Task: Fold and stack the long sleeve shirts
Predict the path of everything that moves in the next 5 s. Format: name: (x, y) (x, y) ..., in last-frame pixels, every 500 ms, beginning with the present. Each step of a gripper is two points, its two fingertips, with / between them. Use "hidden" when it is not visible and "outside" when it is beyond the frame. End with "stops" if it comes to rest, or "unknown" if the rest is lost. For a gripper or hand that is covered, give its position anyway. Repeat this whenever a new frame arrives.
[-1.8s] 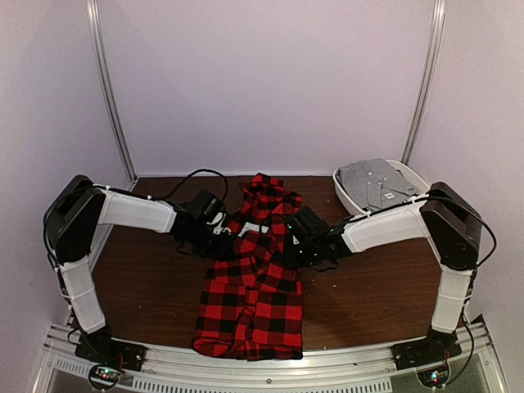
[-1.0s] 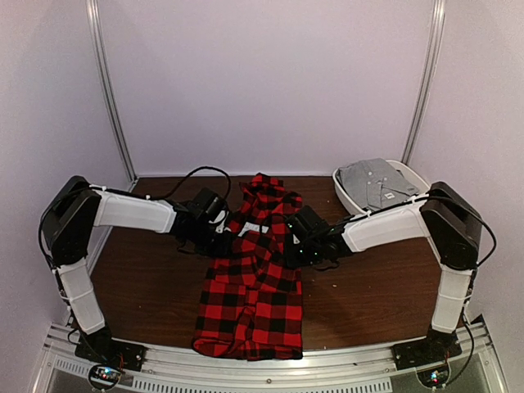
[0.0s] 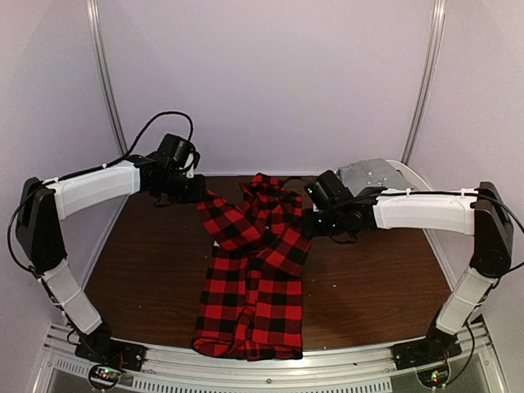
red and black plaid shirt: (253, 270) (254, 246) (256, 248) (257, 253) (256, 258) (255, 261) (255, 261) (255, 261) (254, 261) (253, 261) (247, 261)
robot's left gripper: (202, 196)/(202, 196) (137, 111)/(138, 111) (153, 133)/(153, 133) (168, 176)/(169, 176) (164, 214)/(165, 214) (150, 208)/(166, 205) (183, 232)/(197, 228) (189, 247)/(202, 244) (188, 243)/(198, 240) (191, 236)/(192, 236) (176, 225)/(177, 225)
robot's right gripper: (309, 224)/(310, 224) (383, 143)/(383, 143) (382, 151)/(382, 151) (369, 181)/(369, 181) (347, 219)/(348, 219) (330, 226)/(347, 225) (281, 243)/(298, 239) (263, 252)/(281, 249) (269, 242)/(286, 244) (275, 241)/(282, 242) (297, 244)/(297, 244)

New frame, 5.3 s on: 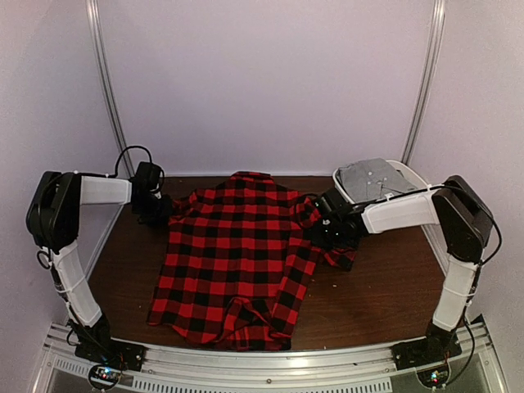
robot's left gripper: (167, 216)/(167, 216) (165, 220)/(166, 219) (156, 217)/(172, 213) (178, 242)/(195, 238) (174, 279)/(191, 274) (165, 284)/(182, 279) (163, 278)/(180, 274) (174, 249)/(191, 245) (177, 247)/(194, 244) (179, 247)/(196, 244) (184, 244)/(201, 242)
robot's right gripper: (319, 240)/(319, 240) (328, 240)/(329, 240) (323, 238)/(334, 237) (304, 287)/(315, 284) (299, 308)/(310, 305) (302, 313)/(314, 310) (322, 274)/(343, 273) (361, 234)/(380, 242) (352, 239)/(363, 243) (361, 211)/(362, 212) (374, 135)/(375, 135)

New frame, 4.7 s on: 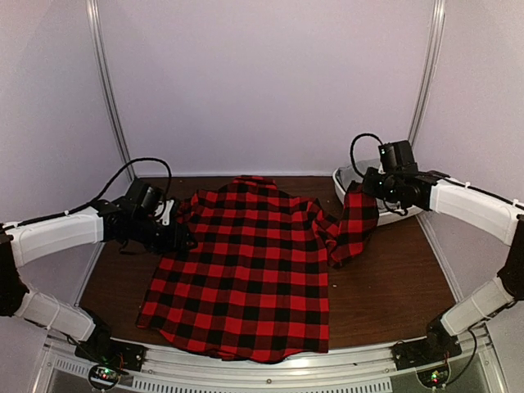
red and black plaid shirt: (251, 265) (250, 260) (245, 265) (242, 269) (242, 269) (242, 269) (241, 268) (239, 267) (239, 268) (239, 269) (243, 266)
robot's left gripper: (181, 247)/(197, 245) (186, 240)/(203, 238) (200, 224)/(215, 222) (231, 216)/(244, 216) (247, 222)/(257, 223) (254, 223)/(254, 223) (247, 200)/(247, 200) (221, 183)/(221, 183) (207, 192)/(207, 192) (208, 197)/(208, 197) (211, 200)/(211, 200)
robot's right gripper: (369, 183)/(369, 183) (358, 128)/(359, 129) (268, 198)/(269, 198) (258, 211)/(258, 211) (257, 212)/(258, 212) (257, 211)/(262, 210) (306, 201)/(325, 203) (325, 225)/(348, 230) (317, 220)/(336, 225) (313, 215)/(322, 218) (319, 203)/(319, 203)

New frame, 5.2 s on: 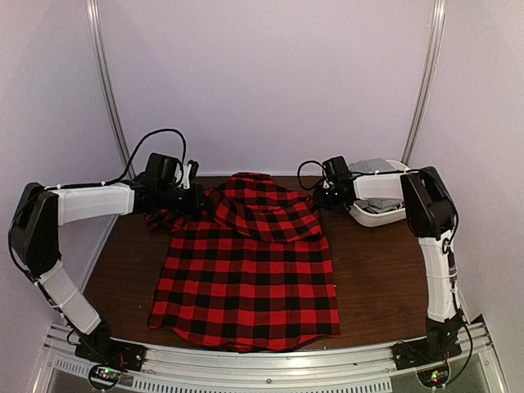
red and black plaid shirt: (245, 264) (245, 264) (245, 264) (245, 264) (245, 264) (245, 264) (243, 261) (236, 257) (230, 256) stops
robot's left gripper: (212, 203)/(212, 203) (213, 194)/(213, 194) (215, 194)/(215, 194) (216, 195)/(216, 195) (217, 194)/(217, 194) (217, 193)/(217, 193) (219, 174)/(219, 174) (207, 158)/(207, 158) (188, 160)/(188, 160) (183, 157)/(183, 157) (177, 153)/(177, 153)
robot's right gripper: (317, 201)/(321, 202) (319, 208)/(335, 210) (320, 263)/(337, 264) (318, 317)/(335, 316) (328, 331)/(341, 331) (333, 333)/(336, 333) (335, 324)/(335, 324) (300, 311)/(300, 311) (265, 318)/(265, 318) (261, 317)/(261, 317) (265, 323)/(265, 323)

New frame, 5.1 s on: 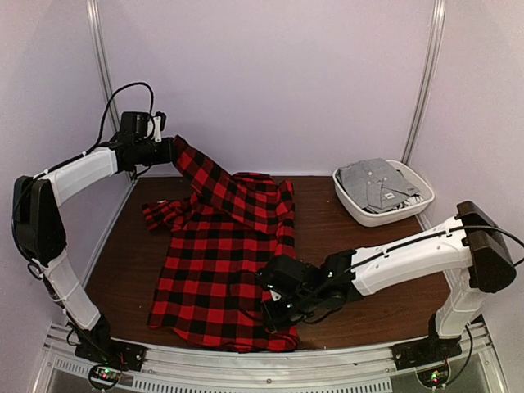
robot's left gripper: (175, 151)/(175, 151) (167, 139)/(167, 139) (167, 135)/(167, 135) (166, 130)/(166, 130) (163, 155)/(163, 155) (181, 173)/(181, 173) (234, 211)/(234, 211) (251, 259)/(251, 259) (257, 279)/(257, 279) (258, 286)/(258, 286) (264, 291)/(264, 291)
robot's right gripper: (264, 324)/(264, 324) (256, 326)/(256, 326) (251, 326)/(251, 326) (246, 325)/(246, 325) (244, 327)/(247, 327) (248, 285)/(263, 283) (294, 218)/(307, 221) (297, 226)/(311, 230) (297, 232)/(311, 235) (298, 235)/(311, 238) (301, 241)/(314, 244)

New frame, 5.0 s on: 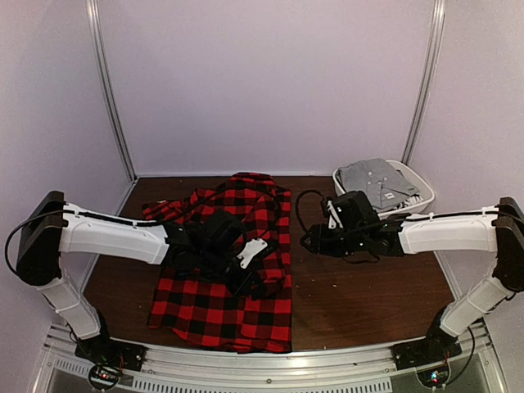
red and black plaid shirt: (225, 263) (225, 263) (225, 263) (225, 263) (225, 263) (225, 263) (230, 260) (244, 256) stops
robot's left gripper: (265, 291)/(265, 291) (265, 296)/(266, 296) (259, 284)/(271, 296) (204, 260)/(222, 261) (159, 265)/(178, 260) (153, 270)/(173, 264) (158, 272)/(176, 267) (180, 285)/(199, 281) (173, 300)/(185, 298) (163, 269)/(175, 266) (142, 207)/(156, 200)
robot's right gripper: (301, 241)/(314, 244) (301, 243)/(314, 246) (299, 245)/(312, 248) (284, 242)/(298, 244) (283, 233)/(295, 235) (282, 226)/(289, 228) (289, 224)/(289, 224) (304, 218)/(304, 218) (307, 222)/(314, 222) (292, 225)/(302, 224) (294, 227)/(306, 226)

